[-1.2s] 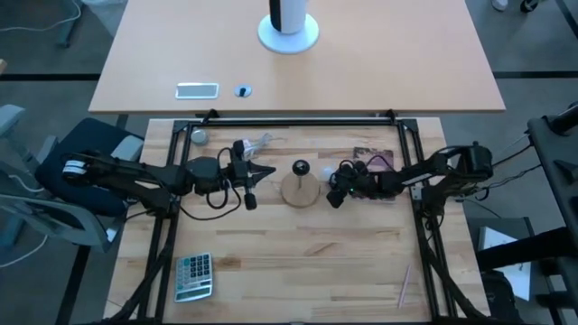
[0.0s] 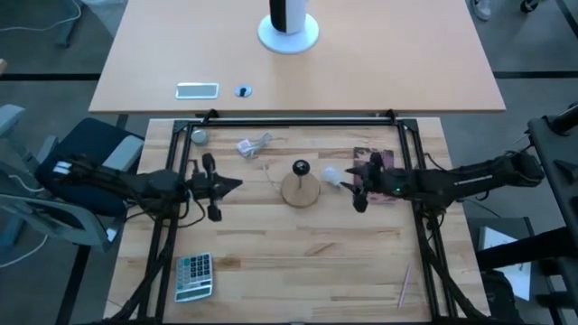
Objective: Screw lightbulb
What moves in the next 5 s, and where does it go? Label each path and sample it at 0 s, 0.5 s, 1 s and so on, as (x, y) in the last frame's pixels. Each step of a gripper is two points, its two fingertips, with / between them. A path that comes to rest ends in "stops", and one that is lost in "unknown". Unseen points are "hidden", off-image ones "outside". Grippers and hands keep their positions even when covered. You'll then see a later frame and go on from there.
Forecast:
robot's left gripper: (244, 183)/(244, 183) (231, 185)/(231, 185) (223, 183)/(223, 183) (228, 186)/(228, 186) (235, 193)/(235, 193) (239, 197)/(239, 197) (241, 200)/(241, 200) stops
robot's right gripper: (339, 183)/(343, 172) (356, 180)/(359, 168) (367, 183)/(369, 171) (366, 187)/(368, 174) stops

